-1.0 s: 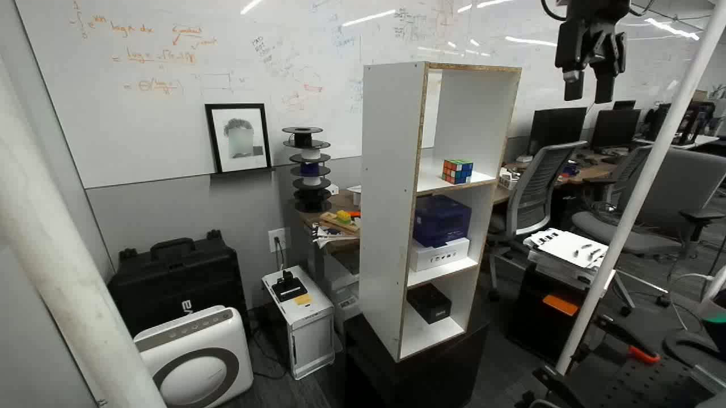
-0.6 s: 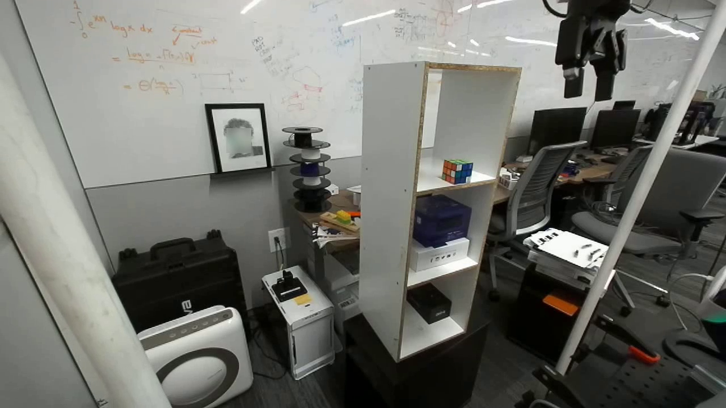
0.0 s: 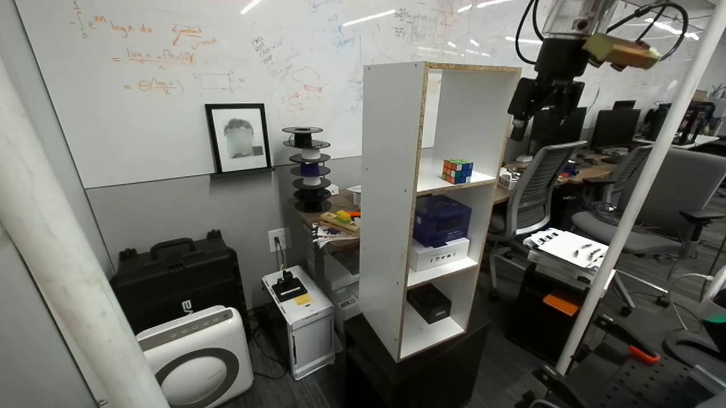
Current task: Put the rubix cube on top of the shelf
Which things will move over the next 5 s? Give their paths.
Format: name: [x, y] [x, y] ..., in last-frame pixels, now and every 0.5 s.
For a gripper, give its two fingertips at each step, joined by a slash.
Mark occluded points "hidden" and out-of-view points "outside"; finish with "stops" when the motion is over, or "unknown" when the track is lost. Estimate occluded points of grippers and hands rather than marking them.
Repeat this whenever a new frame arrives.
Rubik's cube: [457, 171] [457, 171] [457, 171] [457, 171] [456, 171] [455, 171] [451, 170] [457, 134] [483, 45] [479, 7] [459, 35]
gripper: [547, 138]/[517, 141] [527, 164]/[496, 166] [494, 193]/[465, 193] [486, 168]/[458, 166] [476, 168]/[449, 167] [462, 173]/[445, 173] [461, 184]/[441, 183] [465, 142]/[443, 136] [494, 53]/[470, 41] outside [464, 42]/[443, 32]

